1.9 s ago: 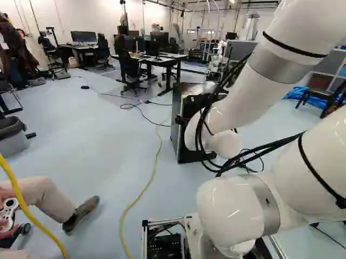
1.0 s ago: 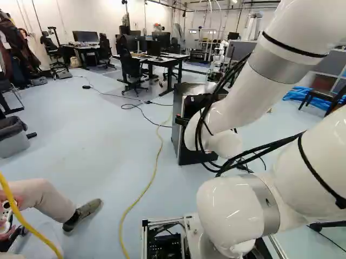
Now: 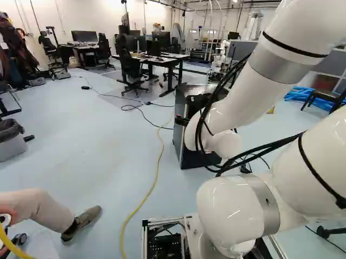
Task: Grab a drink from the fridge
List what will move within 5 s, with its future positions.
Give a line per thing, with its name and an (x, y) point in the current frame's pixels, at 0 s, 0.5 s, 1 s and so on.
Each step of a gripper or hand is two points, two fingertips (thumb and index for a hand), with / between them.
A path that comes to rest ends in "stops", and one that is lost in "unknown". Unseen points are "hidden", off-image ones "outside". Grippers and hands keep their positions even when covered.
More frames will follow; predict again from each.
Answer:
hand on the right: (0, 223)/(12, 222) (0, 231)/(10, 230) (0, 235)/(8, 234) (0, 234)/(7, 233) (0, 234)/(6, 232) (0, 233)/(6, 231) (0, 230)/(12, 228) (0, 233)/(20, 230) (1, 246)/(24, 243) (2, 258)/(27, 255) (3, 258)/(32, 258)
hand on the left: (0, 246)/(8, 248) outside outside outside outside outside outside (2, 246)/(17, 244) outside outside outside
robot's right gripper: (179, 116)/(202, 115) (179, 116)/(202, 115) (179, 116)/(202, 115) (175, 114)/(199, 114) (171, 113)/(193, 113) (171, 110)/(192, 112) (175, 110)/(196, 113) (180, 111)/(201, 115) (178, 114)/(198, 118) (176, 117)/(195, 120) (175, 116)/(194, 119)

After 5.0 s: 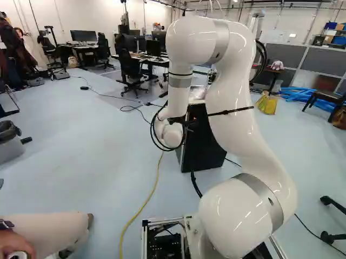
hand on the right: (3, 258)/(32, 258) (17, 243)/(40, 237) (22, 238)/(42, 233) (23, 237)/(43, 232) (22, 237)/(43, 232) (20, 238)/(42, 232) (22, 237)/(43, 232) (19, 240)/(42, 232) stops
hand on the left: outside (18, 256)/(36, 258) (22, 251)/(39, 253) stops
robot's right gripper: (175, 116)/(194, 119) (177, 114)/(196, 118) (181, 113)/(199, 118) (185, 111)/(202, 118) (186, 110)/(203, 117) (188, 108)/(205, 115) (189, 107)/(206, 115) stops

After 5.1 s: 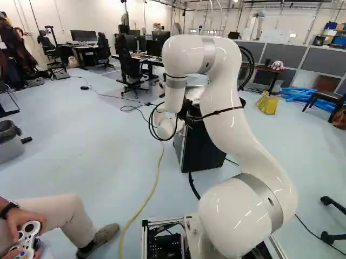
black mini fridge door: (211, 137) (211, 138) (212, 139) (213, 141) (214, 142) (214, 142) (215, 143) (217, 145) (219, 147) (223, 149) (227, 151)
robot's right gripper: (191, 107)/(207, 115) (192, 108)/(208, 116) (193, 109)/(210, 118) (195, 111)/(212, 120) (197, 113)/(215, 122) (200, 115)/(218, 124) (203, 116)/(222, 126) (208, 119)/(227, 129) (213, 122)/(234, 133) (221, 125)/(241, 137) (231, 129)/(252, 143)

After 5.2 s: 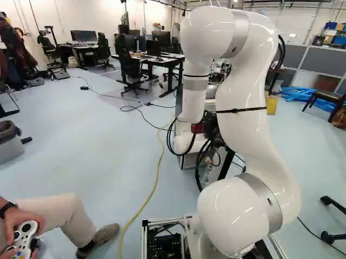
black mini fridge door: (229, 152) (235, 153) (241, 153) (247, 153) (252, 152) (255, 151) (259, 149) (262, 147) stops
robot's right gripper: (236, 130)/(256, 145) (248, 134)/(267, 152) (259, 135)/(274, 155) (269, 138)/(278, 159) (273, 134)/(279, 155) (274, 129)/(277, 149) (275, 124)/(276, 143) (281, 122)/(279, 141) (280, 120)/(281, 139) (270, 113)/(280, 131) (263, 109)/(278, 125)

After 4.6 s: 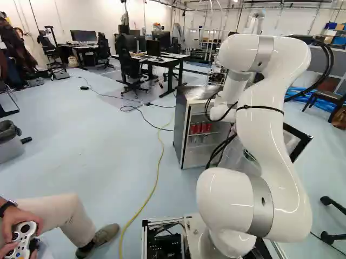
hand on the right: (8, 241)/(38, 233) (6, 242)/(39, 234) (6, 242)/(39, 234) (6, 243)/(39, 234) (8, 242)/(39, 233) (12, 240)/(39, 233) (17, 238)/(39, 232) (20, 236)/(40, 232) (22, 236)/(41, 232) stops
robot's right gripper: (268, 112)/(279, 130) (262, 108)/(278, 123) (255, 105)/(275, 118) (247, 103)/(269, 114) (238, 105)/(262, 113) (229, 110)/(252, 116) (215, 114)/(236, 117) (209, 118)/(229, 120) (205, 120)/(223, 121) (201, 122)/(218, 123) (198, 123)/(215, 124)

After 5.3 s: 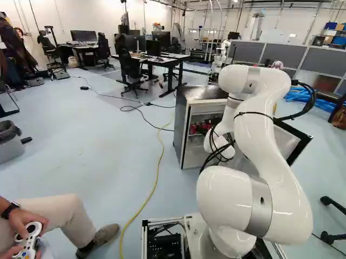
hand on the right: (25, 237)/(42, 234) (24, 237)/(43, 234) (23, 238)/(43, 234) (27, 231)/(43, 235) (26, 229)/(43, 235) (26, 228)/(43, 235) (22, 235)/(43, 234) (34, 231)/(52, 234) (38, 236)/(56, 236) (42, 241)/(60, 238) (45, 244)/(63, 240)
hand on the left: (23, 248)/(39, 253) (23, 248)/(40, 253) (22, 248)/(40, 253) (23, 248)/(40, 253) (23, 248)/(40, 253) (23, 248)/(40, 253) (23, 246)/(41, 251) (31, 249)/(48, 254) (36, 251)/(52, 255) (41, 254)/(56, 257) (44, 256)/(59, 258)
robot's right gripper: (197, 124)/(213, 125) (195, 126)/(211, 126) (194, 127)/(209, 127) (195, 128)/(210, 127) (195, 129)/(210, 129) (196, 129)/(208, 128) (197, 128)/(207, 128) (197, 128)/(206, 128) (198, 128)/(206, 128) stops

